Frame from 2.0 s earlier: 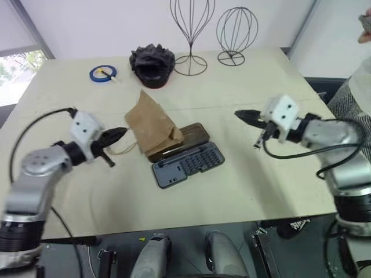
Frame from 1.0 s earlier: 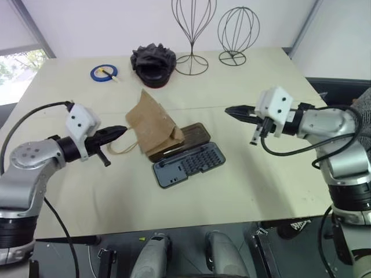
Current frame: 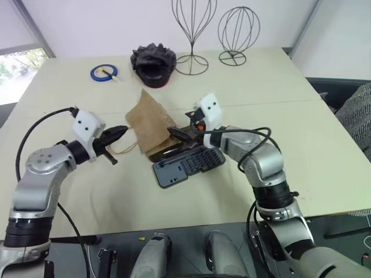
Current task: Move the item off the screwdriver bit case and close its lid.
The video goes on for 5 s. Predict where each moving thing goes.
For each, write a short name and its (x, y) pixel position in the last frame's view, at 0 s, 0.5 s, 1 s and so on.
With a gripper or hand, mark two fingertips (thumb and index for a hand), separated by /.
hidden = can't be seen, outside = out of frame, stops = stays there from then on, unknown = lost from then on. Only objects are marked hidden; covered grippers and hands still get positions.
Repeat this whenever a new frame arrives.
brown paper bag: (152, 125) (150, 124) (149, 119) (180, 114) (228, 113) (276, 113) (286, 113) stops
screwdriver bit case: (183, 155) (183, 155) (183, 155) (183, 155) (183, 155) (183, 155) (183, 155) (183, 155) (183, 155) (184, 159) (188, 168)
left gripper: (128, 127)/(127, 129) (129, 131)/(128, 133) (129, 131)/(129, 134) (133, 130)/(132, 133) (136, 130)/(136, 132) (140, 129)/(140, 131) (142, 129)/(141, 131) (144, 132)/(142, 134) (143, 137)/(142, 139) (145, 138)/(144, 140) (153, 141)/(152, 143)
right gripper: (167, 129)/(185, 114) (163, 135)/(172, 130) (169, 126)/(172, 126) (200, 118)/(202, 119) (244, 124)/(247, 123) (289, 129)/(292, 128) (279, 114)/(310, 108) (215, 110)/(235, 93) (197, 128)/(207, 115) (196, 131)/(202, 127) (197, 137)/(200, 137)

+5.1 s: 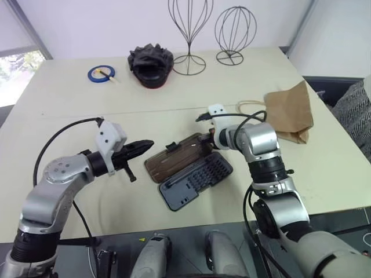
screwdriver bit case: (188, 170) (194, 166) (192, 160) (188, 162) (181, 169) stops
left gripper: (154, 141)/(153, 144) (155, 148)/(154, 151) (160, 147)/(159, 149) (160, 146)/(159, 148) (160, 145)/(159, 147) (161, 145)/(159, 147) (162, 147)/(161, 150) (163, 164)/(162, 167) (164, 180)/(162, 182) (165, 185)/(163, 187) (165, 184)/(164, 186)
right gripper: (198, 138)/(199, 139) (206, 136)/(208, 137) (212, 133)/(213, 135) (206, 135)/(208, 137) (195, 138)/(197, 140) (200, 141)/(202, 143) (204, 139)/(209, 142) (202, 126)/(221, 123) (201, 117)/(224, 112) (194, 128)/(210, 115) (189, 142)/(198, 126)

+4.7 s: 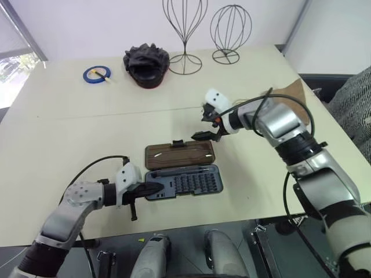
screwdriver bit case: (183, 169) (183, 169) (176, 164) (171, 162) (168, 169) (166, 171) (166, 171) (167, 173) (169, 174) (171, 175) (173, 179)
left gripper: (165, 185)/(163, 188) (165, 183)/(164, 185) (163, 184)/(162, 186) (163, 182)/(162, 185) (170, 144)/(169, 147) (155, 117)/(154, 120) (140, 135)/(139, 138) (143, 150)/(142, 153) (144, 151)/(143, 154) (147, 156)/(146, 159) (156, 154)/(155, 156)
right gripper: (191, 137)/(202, 119) (187, 147)/(196, 131) (191, 144)/(195, 137) (194, 142)/(195, 140) (187, 141)/(188, 139) (182, 140)/(182, 138) (180, 141)/(181, 139) (181, 141)/(182, 137) (185, 149)/(188, 121) (208, 131)/(221, 106) (202, 162)/(211, 144)
human hand: outside outside (363, 56)/(365, 63) (352, 71)/(348, 81) (348, 74)/(346, 81) (351, 77)/(349, 83) (354, 78)/(352, 84) (351, 77)/(349, 83) (355, 79)/(352, 84) (362, 77)/(358, 82) (361, 78)/(358, 82)

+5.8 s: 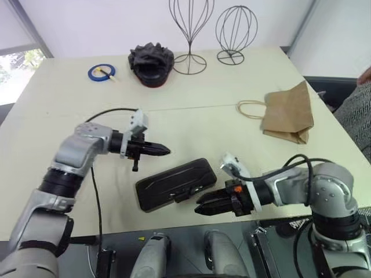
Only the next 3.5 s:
screwdriver bit case: (176, 185) (176, 185) (175, 185) (173, 184) (171, 183) (170, 182) (170, 180) (172, 178)
left gripper: (171, 151)/(170, 153) (178, 161)/(177, 163) (183, 165)/(181, 167) (180, 165)/(178, 167) (177, 165)/(175, 168) (176, 164)/(174, 167) (175, 160)/(173, 162) (174, 151)/(172, 153)
right gripper: (194, 211)/(197, 202) (188, 207)/(189, 204) (181, 202)/(182, 199) (176, 201)/(177, 198) (170, 199)/(172, 197) (166, 198)/(168, 196) (172, 195)/(173, 193) (186, 185)/(187, 183)

